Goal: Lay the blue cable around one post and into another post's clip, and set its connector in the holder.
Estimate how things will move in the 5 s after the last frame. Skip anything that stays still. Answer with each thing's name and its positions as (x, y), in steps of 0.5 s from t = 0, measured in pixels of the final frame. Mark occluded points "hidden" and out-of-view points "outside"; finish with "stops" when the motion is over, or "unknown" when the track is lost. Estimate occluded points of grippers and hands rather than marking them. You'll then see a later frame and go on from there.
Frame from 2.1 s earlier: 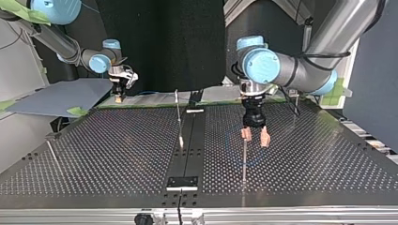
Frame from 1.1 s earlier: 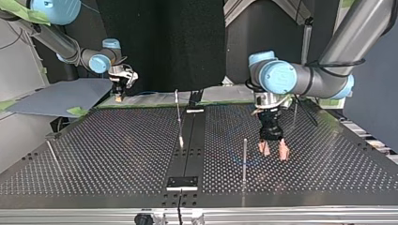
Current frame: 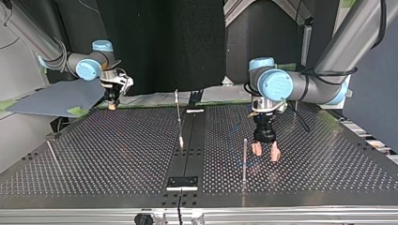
blue cable: (235, 127) (230, 125) (226, 122) (220, 120) (213, 119) (208, 118) (210, 118) (211, 118) (207, 117) stops
robot's left gripper: (265, 149) (264, 149) (263, 149) (260, 149) stops
robot's right gripper: (114, 104) (103, 116) (92, 117) (73, 125) (45, 125) (39, 117) (47, 117) (50, 119) (43, 128) (48, 128) (51, 130)

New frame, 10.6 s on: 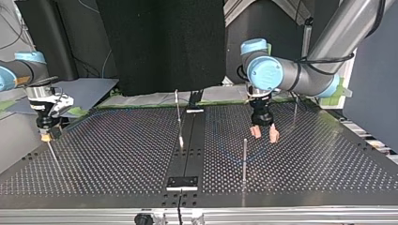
robot's left gripper: (263, 131) (263, 124) (267, 130) (282, 138) (296, 122) (288, 109) (277, 108) (276, 110) (277, 110) (274, 109) (253, 100)

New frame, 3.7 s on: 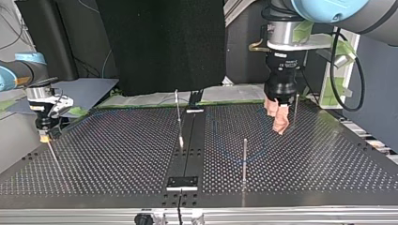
robot's left gripper: (276, 110) (276, 110) (268, 106) (241, 96) (231, 84) (234, 73) (237, 64) (241, 53) (243, 40) (240, 50) (240, 56)

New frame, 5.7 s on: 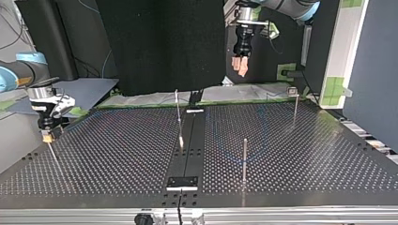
robot's left gripper: (240, 64) (240, 69) (241, 73) (243, 76) (244, 76) (245, 77) (246, 77) (246, 77) stops
robot's right gripper: (53, 135) (54, 135) (54, 135) (56, 135) (58, 135) (59, 135) (63, 135) (67, 134) (68, 132) (68, 132) (71, 128)

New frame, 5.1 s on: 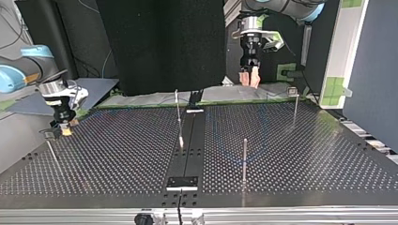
robot's left gripper: (249, 78) (250, 78) (249, 77) (245, 72) (241, 67) (244, 62) (246, 62) (247, 61) (249, 57) (252, 52) (252, 52)
robot's right gripper: (70, 127) (74, 125) (97, 118) (118, 106) (134, 95) (158, 86) (157, 81) (158, 79) (168, 69) (170, 66) (176, 61)

